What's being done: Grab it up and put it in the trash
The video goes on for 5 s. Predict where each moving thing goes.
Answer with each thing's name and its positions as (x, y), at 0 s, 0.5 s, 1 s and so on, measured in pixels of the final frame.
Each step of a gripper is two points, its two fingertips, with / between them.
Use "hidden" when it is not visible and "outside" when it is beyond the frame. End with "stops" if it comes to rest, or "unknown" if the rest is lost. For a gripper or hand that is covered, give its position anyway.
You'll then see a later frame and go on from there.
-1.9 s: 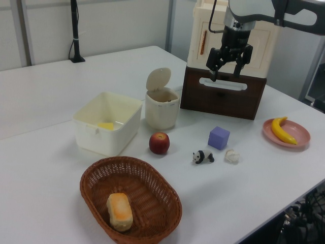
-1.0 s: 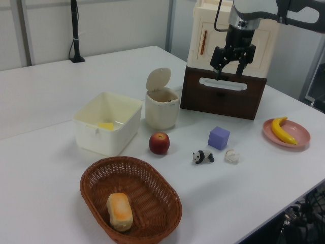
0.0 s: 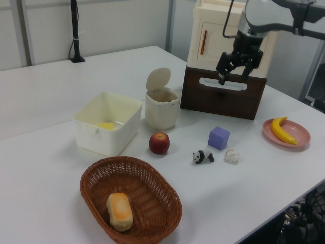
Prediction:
crumpled white paper ball: (232, 156) (232, 156) (232, 156) (232, 156) (232, 156) (232, 156) (232, 156) (232, 156) (232, 156) (233, 154) (233, 148)
gripper: (243, 80)/(222, 84) (261, 96)/(239, 99) (255, 111)/(234, 115) (247, 120)/(227, 123) (245, 126)/(225, 130) (244, 133)/(224, 136) (243, 138)/(224, 142) (244, 144)/(225, 148) (244, 150)/(225, 154) (238, 153)/(229, 156) (235, 152)/(231, 153)

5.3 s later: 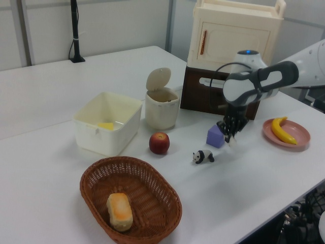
crumpled white paper ball: (231, 141) (217, 107) (201, 95) (186, 88) (177, 85) (175, 89) (171, 89) hidden hidden hidden hidden
gripper: (231, 140)/(228, 141) (218, 108)/(215, 108) (204, 89)/(200, 89) (185, 88)/(182, 88) (176, 84)/(174, 84) (174, 86)/(171, 87) (171, 88)/(168, 89) (178, 85)/(163, 89) (184, 80)/(167, 85) (211, 76)/(192, 81) (219, 77)/(198, 80)

